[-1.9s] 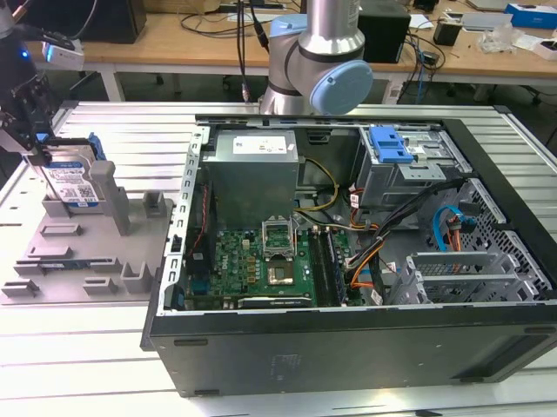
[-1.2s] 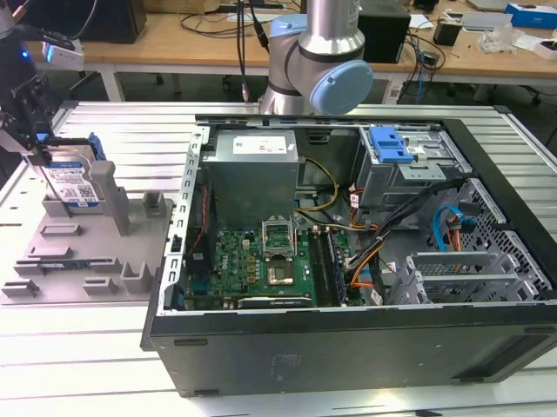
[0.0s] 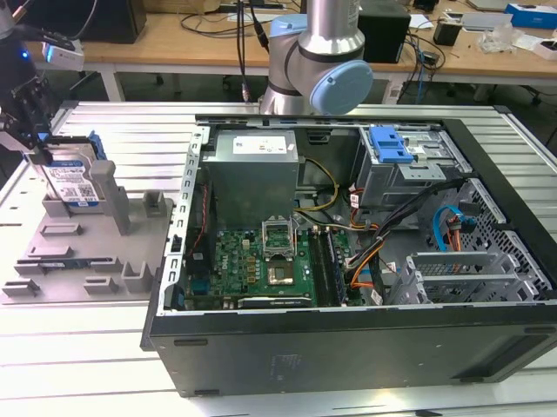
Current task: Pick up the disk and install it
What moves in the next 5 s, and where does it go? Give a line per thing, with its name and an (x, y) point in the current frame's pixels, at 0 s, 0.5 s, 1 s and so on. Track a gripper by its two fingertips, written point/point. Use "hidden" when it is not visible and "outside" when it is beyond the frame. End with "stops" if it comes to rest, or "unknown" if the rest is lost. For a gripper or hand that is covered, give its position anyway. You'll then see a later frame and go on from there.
hard disk in blue caddy: (71, 179) (71, 179) (70, 179) (70, 178) (68, 173) (58, 156) (52, 144) (47, 134) (43, 124) (38, 115) (34, 106)
gripper: (51, 157)/(44, 169) (51, 157)/(44, 168) (51, 157)/(44, 168) (50, 157)/(44, 168) (49, 155)/(42, 166) (35, 129)/(28, 140) (31, 120)/(23, 131) (25, 108)/(16, 119) (19, 98)/(11, 109) (14, 89)/(5, 99) (8, 77)/outside

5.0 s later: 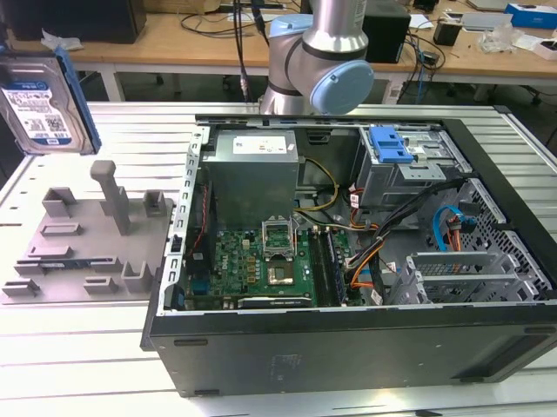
hard disk in blue caddy: (34, 106) (29, 93) (23, 80) (15, 64) (13, 59) (14, 60) (16, 61) (25, 63) (36, 68) (50, 74) (73, 82)
gripper: (8, 77)/outside (0, 63)/outside outside outside outside outside outside outside (6, 34)/outside (22, 41)/(11, 52) (43, 47)/(33, 60)

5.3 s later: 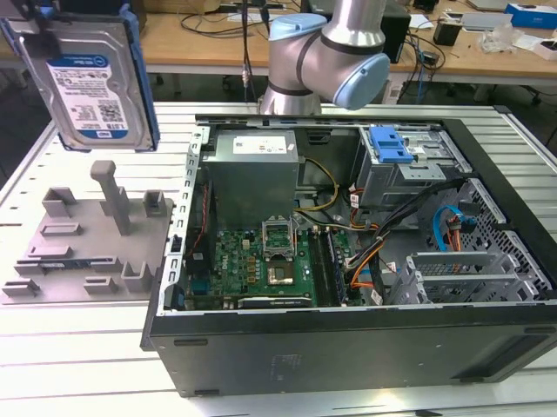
hard disk in blue caddy: (87, 87) (118, 94) (150, 101) (175, 107) (201, 113) (232, 119) (264, 126) (301, 134) (338, 142) (376, 150) (383, 151)
gripper: (55, 50)/(46, 63) (86, 57)/(78, 71) (121, 64)/(114, 78) (146, 69)/(140, 84) (175, 75)/(172, 90) (204, 80)/(202, 96) (244, 88)/(244, 105) (275, 94)/(277, 111) (322, 102)/(328, 121) (351, 107)/(358, 126) (352, 107)/(360, 126)

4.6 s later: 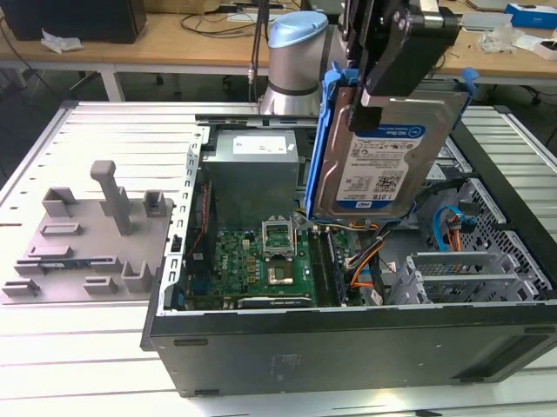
hard disk in blue caddy: (383, 151) (383, 151) (384, 151) (384, 151) (384, 151) (384, 152) (392, 154) (401, 157) (411, 160) (428, 166) (446, 171)
gripper: (352, 107)/(360, 126) (352, 107)/(360, 126) (352, 107)/(360, 127) (352, 107)/(359, 127) (352, 107)/(359, 127) (352, 108)/(359, 128) (353, 108)/(360, 128) (361, 110)/(369, 130) (381, 115)/(390, 135) (410, 122)/(421, 144) (431, 128)/(444, 150)

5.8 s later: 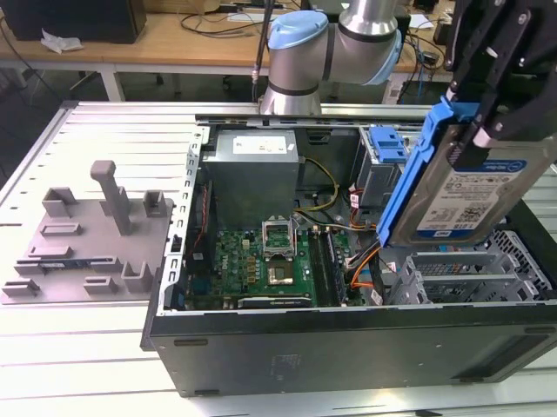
hard disk in blue caddy: (474, 181) (477, 182) (479, 184) (482, 186) (488, 188) (498, 189) (507, 190) (516, 192) (523, 193) stops
gripper: (451, 138)/(466, 161) (455, 140)/(469, 164) (455, 140)/(470, 164) (457, 141)/(471, 165) (463, 143)/(478, 167) (484, 145)/(499, 168) (501, 143)/(517, 166) (499, 144)/(515, 166) (498, 147)/(514, 169) stops

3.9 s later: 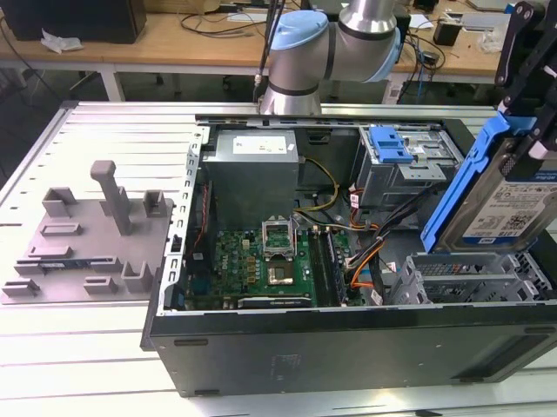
hard disk in blue caddy: (523, 193) (522, 194) (522, 196) (521, 197) (520, 199) (519, 201) (518, 204) (516, 206) (515, 208) stops
gripper: (498, 147)/(514, 168) (497, 149)/(514, 171) (497, 150)/(513, 172) (496, 152)/(512, 173) (495, 154)/(511, 176) (493, 156)/(509, 178) (491, 159)/(507, 181) (489, 162)/(505, 184) (488, 164)/(504, 186) stops

